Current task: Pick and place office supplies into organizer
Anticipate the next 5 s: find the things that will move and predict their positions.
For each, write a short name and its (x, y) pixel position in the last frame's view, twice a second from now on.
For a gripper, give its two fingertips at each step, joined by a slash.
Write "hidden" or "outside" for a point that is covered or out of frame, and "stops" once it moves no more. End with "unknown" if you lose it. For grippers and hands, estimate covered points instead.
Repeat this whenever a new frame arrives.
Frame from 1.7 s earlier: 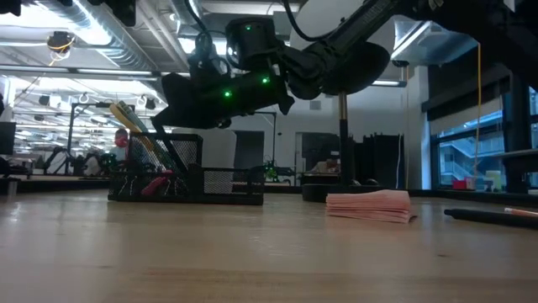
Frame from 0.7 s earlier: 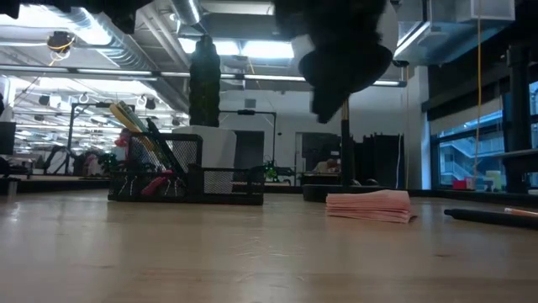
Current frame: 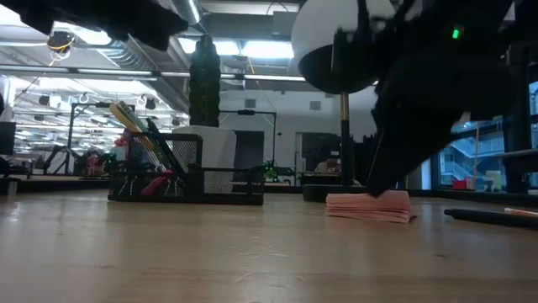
pink sticky note pad: (370, 206) (340, 214) (311, 222) (304, 224) (311, 222) (316, 220) (315, 217) (295, 183) (283, 178) (300, 185) (282, 174)
robot's left gripper: (187, 24)/(179, 19) (200, 72)/(191, 67) (246, 126)/(238, 123) (277, 213)/(272, 216) (268, 222)/(264, 226) (266, 225)/(262, 228) (265, 226)/(260, 230) (263, 228)/(258, 231) (260, 230)/(255, 233) (260, 231)/(254, 234) (256, 234)/(250, 236)
robot's right gripper: (368, 182)/(367, 175) (348, 199)/(339, 205) (331, 217)/(312, 221) (337, 222)/(309, 221) (345, 229)/(320, 211) (343, 225)/(330, 211) (333, 219)/(324, 208) (294, 194)/(294, 189) (268, 179)/(270, 175) (304, 214)/(301, 205) (280, 187)/(277, 181)

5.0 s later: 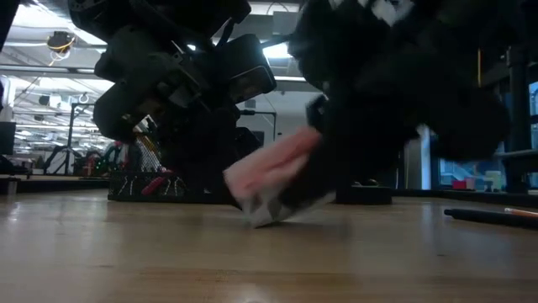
pink sticky note pad: (282, 174) (287, 181) (290, 183) (284, 172) (251, 129) (224, 107) (225, 128) (230, 148) (231, 162) (231, 173) (231, 179)
robot's left gripper: (256, 234)/(250, 236) (255, 234)/(252, 235) (255, 234)/(253, 235) (233, 183)/(226, 184) (191, 70)/(184, 67) (155, 52)/(147, 47) (154, 58)/(147, 53) (154, 58)/(147, 54) (154, 62)/(147, 58) stops
robot's right gripper: (280, 187)/(277, 181) (271, 168)/(269, 164) (273, 168)/(272, 166) (276, 165)/(276, 165) (230, 94)/(230, 93) (198, 74)/(198, 74) (215, 120)/(215, 120) (218, 137)/(218, 137) (216, 159)/(216, 159) stops

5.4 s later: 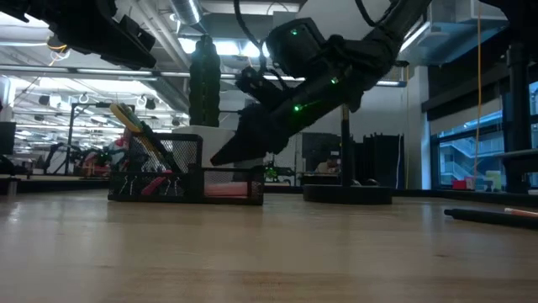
robot's left gripper: (153, 64)/(147, 60) (153, 63)/(147, 60) (153, 63)/(147, 60) (153, 89)/(147, 87) (157, 90)/(151, 87) stops
robot's right gripper: (208, 153)/(214, 152) (228, 158)/(233, 161) (362, 147)/(366, 147) (427, 147)/(436, 149) (430, 187)/(441, 187) (442, 205)/(454, 205) (444, 215)/(456, 213) (448, 223)/(459, 220) (440, 222)/(449, 222) (457, 219)/(464, 217) (470, 221)/(477, 221)

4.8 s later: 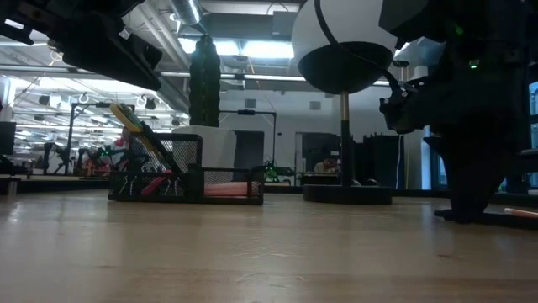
robot's right gripper: (475, 221)/(480, 221) (464, 218)/(471, 221) (473, 220)/(477, 221) (461, 219)/(465, 217) (438, 214)/(445, 216) (451, 234)/(457, 235) (468, 226)/(472, 230) (475, 229)/(476, 230) (476, 239)/(477, 239) (476, 238)/(476, 238) (459, 235)/(459, 234)

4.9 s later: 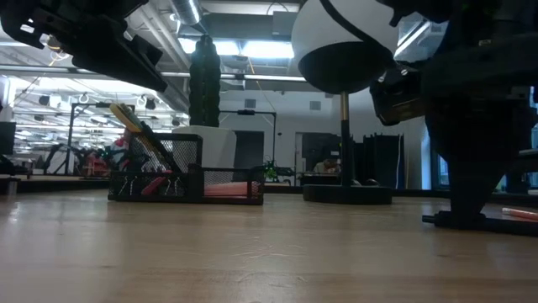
black pen: (488, 225) (486, 224) (486, 222) (487, 220) (453, 202) (411, 180) (368, 158) (239, 67) (182, 68) (172, 124) (174, 145)
orange pencil: (522, 214) (522, 214) (521, 214) (518, 213) (516, 213) (514, 213) stops
robot's left gripper: (165, 88)/(160, 86) (165, 88)/(160, 86) (168, 89)/(163, 87) (170, 89)/(165, 88) (170, 89)/(165, 88) (170, 90)/(165, 88) (108, 129)/(101, 125) (9, 157)/outside outside outside outside
robot's right gripper: (460, 235)/(460, 234) (453, 224)/(452, 223) (457, 227)/(455, 224) (453, 225)/(452, 222) (455, 226)/(454, 225) (439, 213)/(439, 213) (348, 160)/(348, 160) (204, 27)/(205, 27) (174, 20)/(175, 21) (159, 90)/(160, 91) (160, 113)/(161, 113)

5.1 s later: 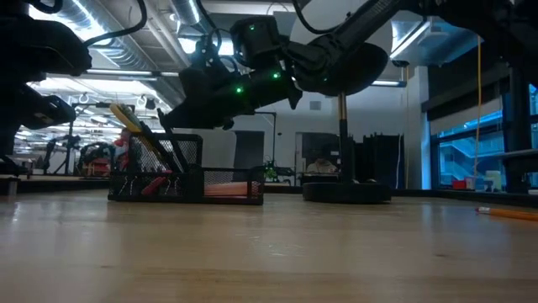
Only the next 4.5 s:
orange pencil: (511, 214) (511, 214) (511, 214) (511, 214) (511, 214) (511, 214) (511, 214) (509, 214) (484, 211) (462, 205)
globe desk lamp: (343, 93) (349, 93) (356, 93) stops
robot's left gripper: outside outside (5, 155)/outside (40, 147)/(30, 143) (55, 135)/(44, 131) (55, 135)/(45, 131) (56, 135)/(46, 131) (62, 135)/(52, 131) (67, 135)/(58, 131) (117, 110)/(110, 107)
robot's right gripper: (159, 113)/(161, 114) (159, 90)/(168, 96) (199, 32)/(204, 46) (370, 92)/(375, 101) (461, 145)/(470, 145) (464, 202)/(476, 201) (470, 215)/(480, 215) (471, 215)/(471, 215) (420, 204)/(420, 204) (371, 184)/(371, 184)

